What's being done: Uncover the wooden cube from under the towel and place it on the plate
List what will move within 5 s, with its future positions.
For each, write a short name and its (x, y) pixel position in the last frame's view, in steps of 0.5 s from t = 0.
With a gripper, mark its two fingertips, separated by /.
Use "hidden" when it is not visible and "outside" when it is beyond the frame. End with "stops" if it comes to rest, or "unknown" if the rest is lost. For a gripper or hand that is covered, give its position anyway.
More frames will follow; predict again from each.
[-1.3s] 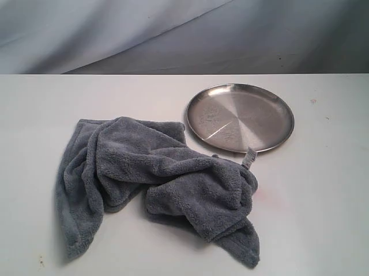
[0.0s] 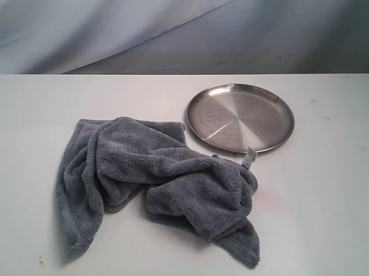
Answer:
robot's right gripper: outside outside outside (342, 152)/(342, 152) (311, 170)/(311, 170) (274, 143)/(274, 143) (244, 98)/(244, 98) (169, 81)/(169, 81) (114, 123)/(114, 123) (97, 179)/(97, 179) (135, 231)/(135, 231)

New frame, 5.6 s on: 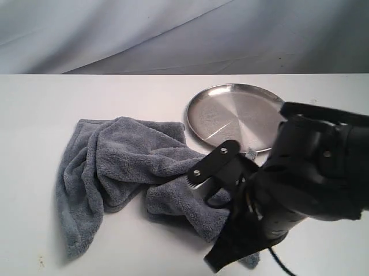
robot's right gripper: (242, 235)/(242, 235) (286, 179)/(286, 179) (239, 97)/(239, 97) (126, 105)/(126, 105) (147, 198)/(147, 198) (205, 224)/(205, 224) (158, 180)/(158, 180) (144, 160)/(144, 160) (98, 163)/(139, 142) (87, 166)/(125, 146) (97, 167)/(131, 147)

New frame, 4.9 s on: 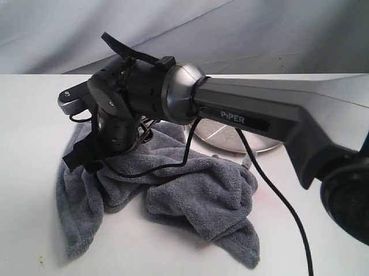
grey towel: (156, 182) (156, 182) (156, 182) (156, 180) (157, 169) (169, 157) (188, 147) (208, 137) (206, 160) (213, 200) (220, 227)
robot's right gripper: (94, 167)/(129, 147) (105, 164)/(132, 147) (117, 154)/(118, 153) (115, 124)/(116, 123) (116, 82)/(117, 82) (121, 29)/(122, 28) (166, 6)/(167, 6) outside outside (210, 104)/(212, 103) (179, 155)/(180, 155)

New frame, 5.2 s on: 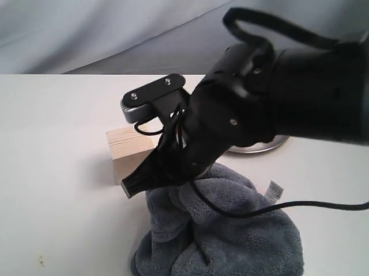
robot's right gripper: (168, 173)/(169, 172) (162, 211)/(163, 211) (148, 227)/(169, 215) (124, 204)/(177, 181) (107, 145)/(165, 124) (90, 143)/(139, 125) (94, 137)/(141, 126) (98, 140)/(143, 128) (102, 139)/(147, 126) (110, 169)/(151, 155) (110, 170)/(151, 156)

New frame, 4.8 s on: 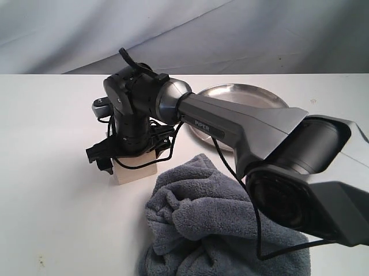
wooden cube: (131, 154) (136, 154) (131, 138) (135, 107) (157, 106) (213, 111) (262, 122) (257, 114) (243, 99) (242, 98) (242, 96)
robot's right gripper: (111, 171)/(152, 157) (112, 169)/(150, 156) (110, 152)/(149, 138) (111, 122)/(153, 106) (125, 117)/(167, 99) (187, 124)/(228, 108) (241, 135)/(285, 128) (232, 125)/(274, 121) (221, 108)/(258, 107) (224, 87)/(258, 88) (223, 95)/(257, 96)

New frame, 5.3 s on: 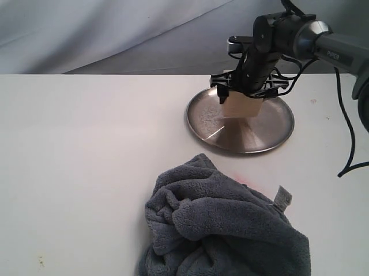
wooden cube: (242, 95) (240, 98) (237, 102) stops
robot's right gripper: (222, 101)/(255, 102) (219, 100)/(256, 100) (219, 97)/(260, 97) (223, 89)/(253, 87) (261, 133)/(290, 129) (302, 152)/(302, 152) (325, 164)/(325, 164) outside outside outside outside

